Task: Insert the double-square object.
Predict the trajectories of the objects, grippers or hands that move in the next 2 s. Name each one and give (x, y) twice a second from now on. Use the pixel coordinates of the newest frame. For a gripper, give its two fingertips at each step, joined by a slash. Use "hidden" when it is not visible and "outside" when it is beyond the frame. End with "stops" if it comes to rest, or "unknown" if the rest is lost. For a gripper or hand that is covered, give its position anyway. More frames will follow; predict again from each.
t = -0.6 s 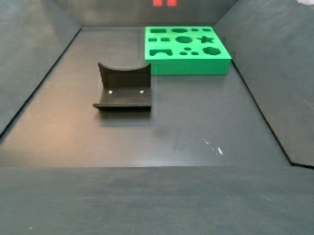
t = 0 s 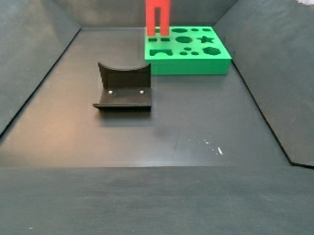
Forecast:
red double-square peg: (158, 6) (160, 11) (160, 15) (161, 20) (159, 28)
robot gripper: outside outside outside (148, 4)/(175, 4) (147, 14)/(173, 14)

